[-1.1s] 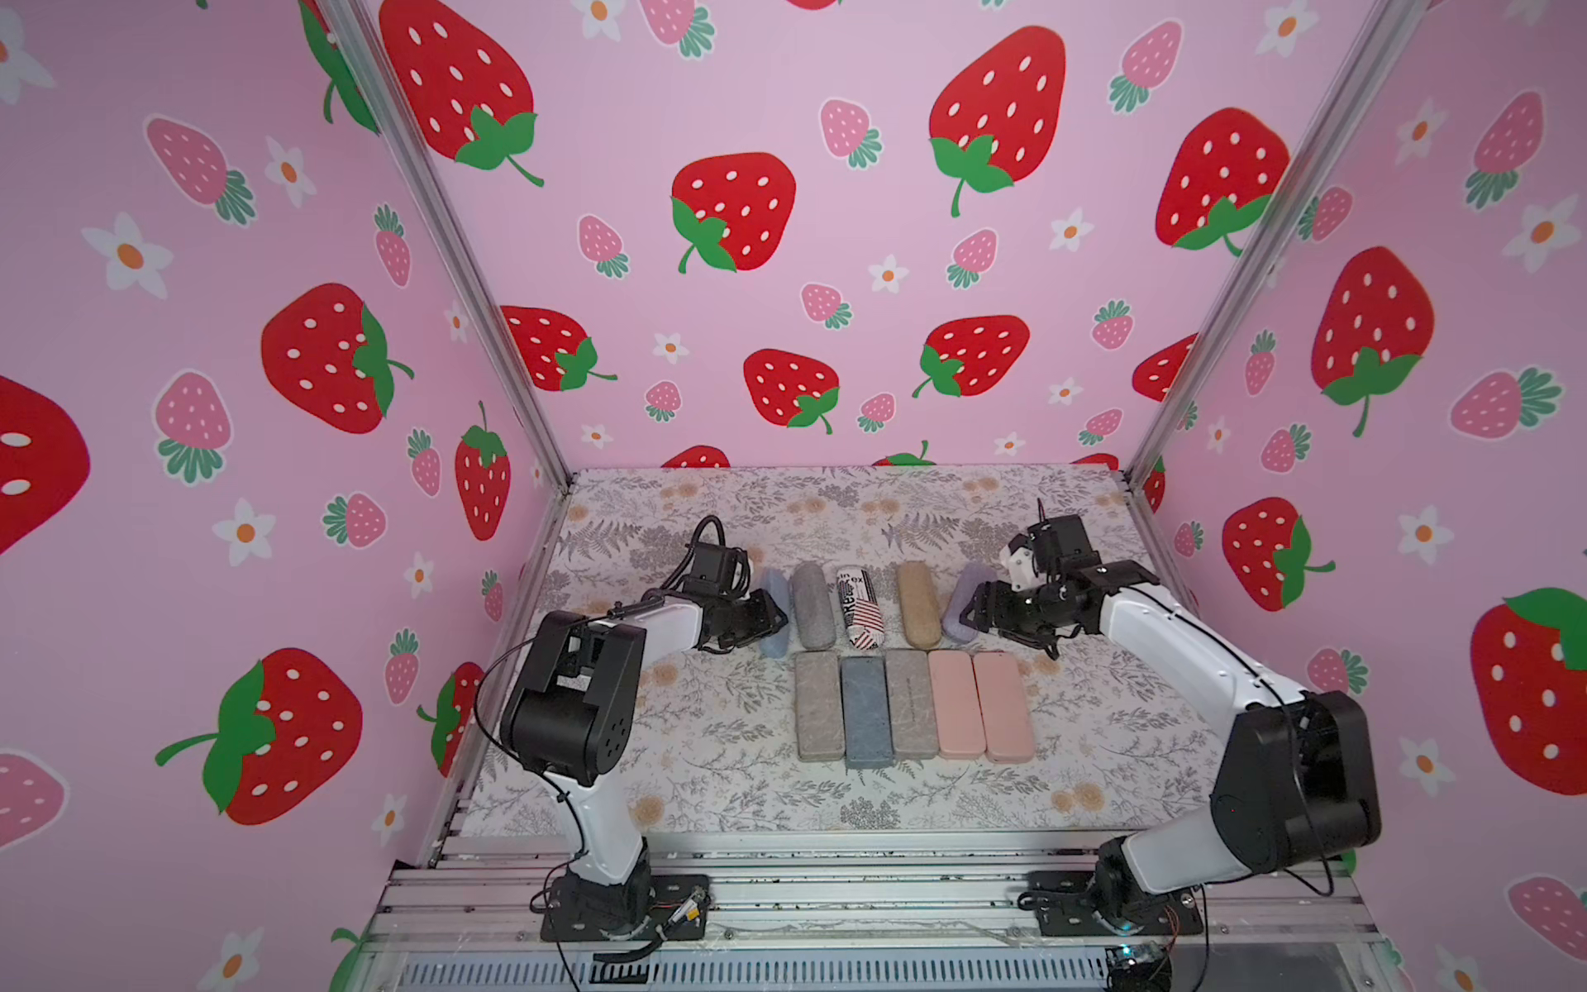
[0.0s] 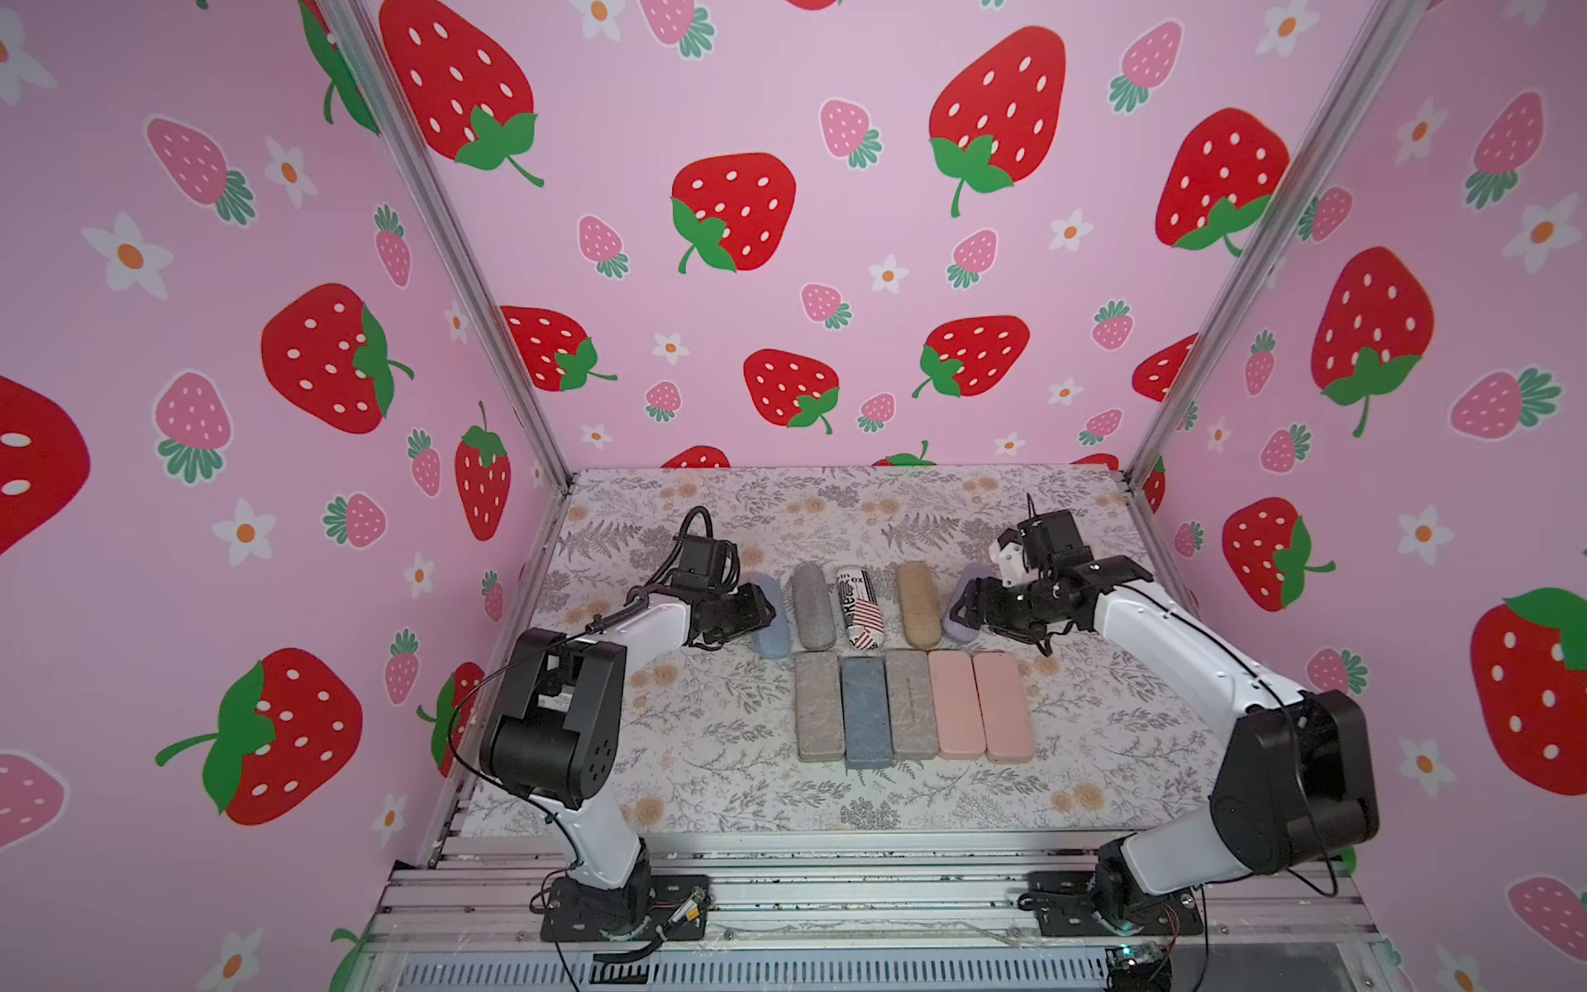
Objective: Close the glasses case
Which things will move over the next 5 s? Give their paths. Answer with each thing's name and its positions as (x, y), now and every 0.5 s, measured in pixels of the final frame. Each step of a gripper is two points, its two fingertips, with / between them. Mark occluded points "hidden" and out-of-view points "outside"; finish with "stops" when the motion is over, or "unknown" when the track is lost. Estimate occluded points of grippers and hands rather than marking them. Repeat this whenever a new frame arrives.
light blue glasses case: (769, 615) (766, 618) (764, 620) (764, 620) (766, 618) (783, 614) (804, 611) (823, 608) stops
gray oval glasses case: (811, 605) (811, 605) (811, 605) (811, 605) (811, 605) (826, 604) (845, 602) (863, 600) stops
newspaper and flag print glasses case: (858, 605) (858, 605) (858, 605) (858, 605) (858, 605) (869, 605) (884, 605) (898, 605) stops
left gripper: (769, 622)/(774, 610) (762, 624)/(765, 611) (754, 626)/(756, 614) (741, 631)/(744, 619) (747, 624)/(749, 612) (768, 617)/(770, 605) (792, 610)/(794, 598) (813, 605)/(816, 593) (816, 605)/(818, 593) (805, 603)/(808, 589) (797, 627)/(796, 606)
right gripper: (952, 618)/(960, 603) (960, 612)/(968, 597) (972, 608)/(979, 593) (995, 610)/(1000, 595) (995, 612)/(1000, 597) (992, 609)/(996, 595) (989, 604)/(992, 591) (987, 600)/(989, 588) (984, 600)/(987, 588) (1003, 606)/(1008, 590) (1025, 631)/(1030, 612)

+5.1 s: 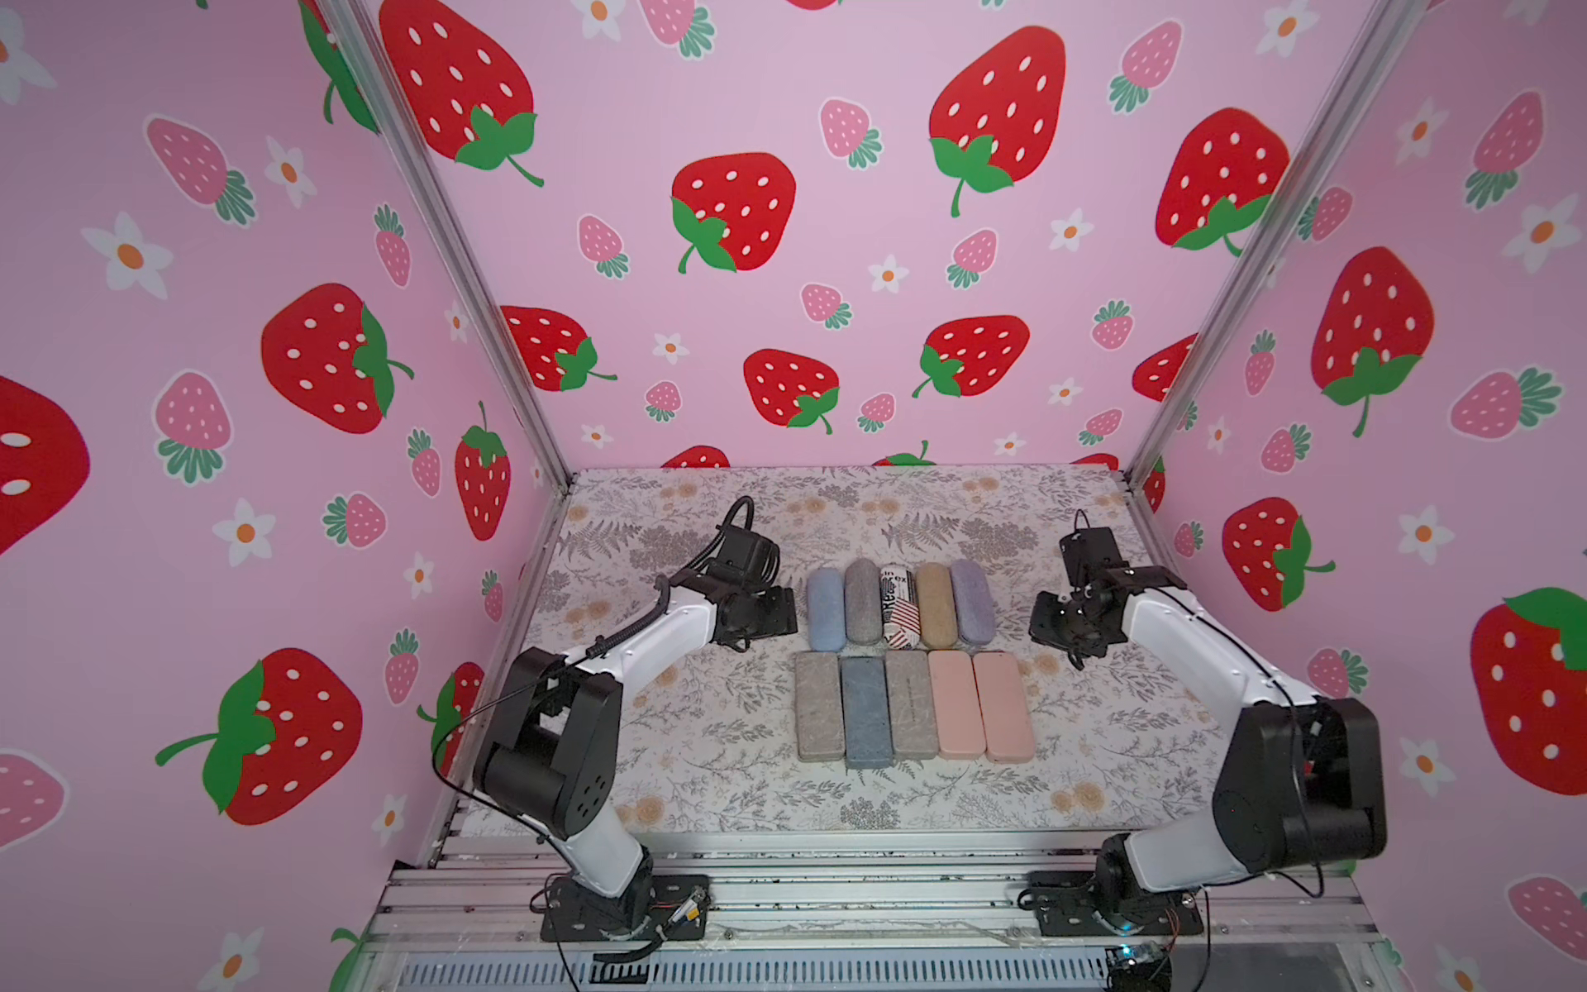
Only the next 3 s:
left gripper: (796, 632)/(793, 610) (771, 660)/(769, 630) (712, 674)/(707, 640) (692, 670)/(689, 640) (693, 658)/(688, 628) (698, 648)/(694, 618) (702, 642)/(697, 613)

